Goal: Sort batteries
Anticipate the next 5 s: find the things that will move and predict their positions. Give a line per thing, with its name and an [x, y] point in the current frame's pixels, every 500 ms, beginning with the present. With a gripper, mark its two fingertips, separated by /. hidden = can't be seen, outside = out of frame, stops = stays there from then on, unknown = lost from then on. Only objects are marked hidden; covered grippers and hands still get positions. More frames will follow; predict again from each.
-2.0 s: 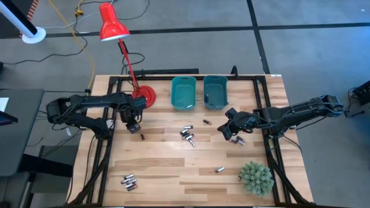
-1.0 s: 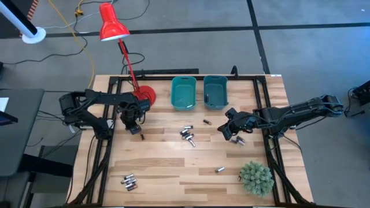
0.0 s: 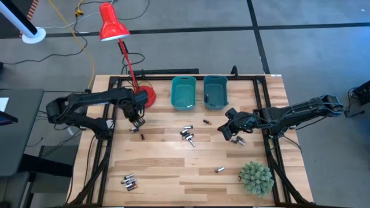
black and copper battery: [139, 121] [157, 103] hidden hidden hidden hidden hidden [209, 98] stops
robot's left gripper: [135, 120]/[135, 121] [160, 99]/[160, 100] [185, 81]/[185, 82] [208, 83]/[209, 84] [213, 91]/[213, 92] [212, 91]/[212, 94] [204, 86]/[205, 89] [178, 103]/[179, 105] [153, 123]/[153, 124] [139, 125]/[141, 127] [132, 122]/[135, 125]
robot's right gripper: [217, 130]/[219, 129] [218, 130]/[219, 129] [217, 125]/[219, 125] [218, 121]/[220, 121] [218, 119]/[220, 119] [218, 121]/[220, 121] [219, 122]/[220, 122] [219, 127]/[220, 126] [219, 131]/[221, 130] stops

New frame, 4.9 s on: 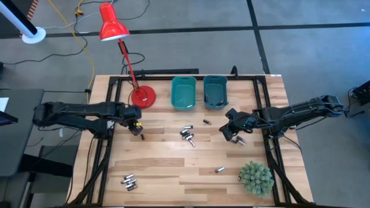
robot's left gripper: [134, 122]/[137, 125] [130, 127]/[133, 130] [130, 128]/[132, 130] [132, 130]/[133, 131] [148, 112]/[149, 113] [177, 89]/[177, 90] [183, 97]/[183, 98] [182, 100]/[182, 101] [182, 99]/[183, 102] [183, 96]/[184, 99] [181, 95]/[183, 99]

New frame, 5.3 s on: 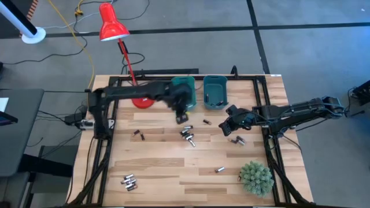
black and copper battery: [241, 139] [241, 139] [241, 139] [241, 139] [241, 140] [240, 139] [238, 133] [235, 110] hidden hidden hidden
robot's left gripper: [185, 108]/[186, 113] [166, 125]/[167, 129] [160, 130]/[161, 134] stops
robot's right gripper: [218, 127]/[220, 125] [215, 127]/[217, 123] [223, 133]/[227, 127] [239, 134]/[243, 130] [242, 141]/[245, 136] [238, 142]/[240, 138] [240, 131]/[241, 131] [233, 98]/[233, 98] [215, 93]/[215, 92] [212, 98]/[212, 98] [210, 98]/[213, 96]

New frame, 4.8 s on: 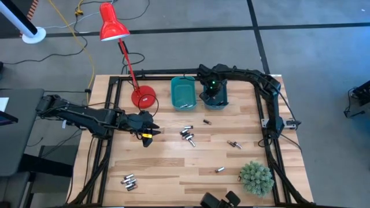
robot's right gripper: [210, 98]/[212, 96] [210, 97]/[214, 94] [215, 91]/[219, 89] [212, 114]/[214, 110] [208, 123]/[211, 120] [206, 124]/[210, 121] [206, 128]/[208, 126] [209, 131]/[210, 131] [213, 106]/[214, 106] [217, 97]/[217, 97] [216, 101]/[217, 100]

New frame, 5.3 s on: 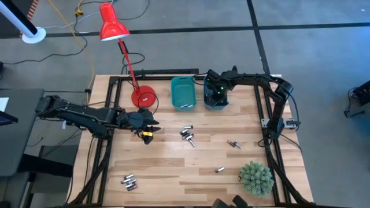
robot's left gripper: [160, 123]/[161, 128] [160, 123]/[161, 128] [160, 123]/[161, 128] [160, 123]/[161, 128] [160, 123]/[161, 128] [160, 123]/[161, 128] [160, 123]/[161, 128] [160, 123]/[161, 128] [159, 117]/[161, 122] [158, 109]/[160, 113] [156, 105]/[159, 109]
robot's right gripper: [214, 101]/[217, 99] [216, 92]/[220, 89] [230, 110]/[233, 107] [233, 136]/[236, 133] [229, 144]/[231, 140] [229, 147]/[231, 143] [229, 145]/[229, 144] [229, 129]/[229, 129] [216, 96]/[216, 95] [214, 92]/[215, 92] [212, 95]/[214, 94]

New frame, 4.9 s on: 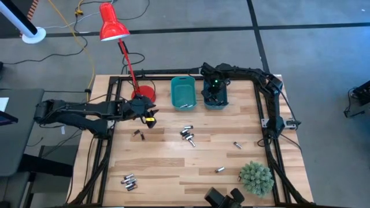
robot's left gripper: [156, 105]/[159, 109] [156, 104]/[159, 109] [149, 110]/[152, 114] [138, 122]/[141, 125] [134, 129]/[137, 133] [134, 133]/[137, 136] [133, 134]/[134, 135] [146, 123]/[147, 124] [188, 102]/[189, 104] [211, 95]/[212, 96] [210, 100]/[210, 101]
robot's right gripper: [213, 95]/[214, 94] [212, 95]/[216, 93] [214, 88]/[218, 86] [213, 95]/[217, 92] [217, 105]/[221, 102] [225, 113]/[229, 110] [232, 125]/[236, 122] [233, 135]/[236, 131] [230, 132]/[233, 130] [230, 128]/[233, 126] [230, 126]/[233, 124]

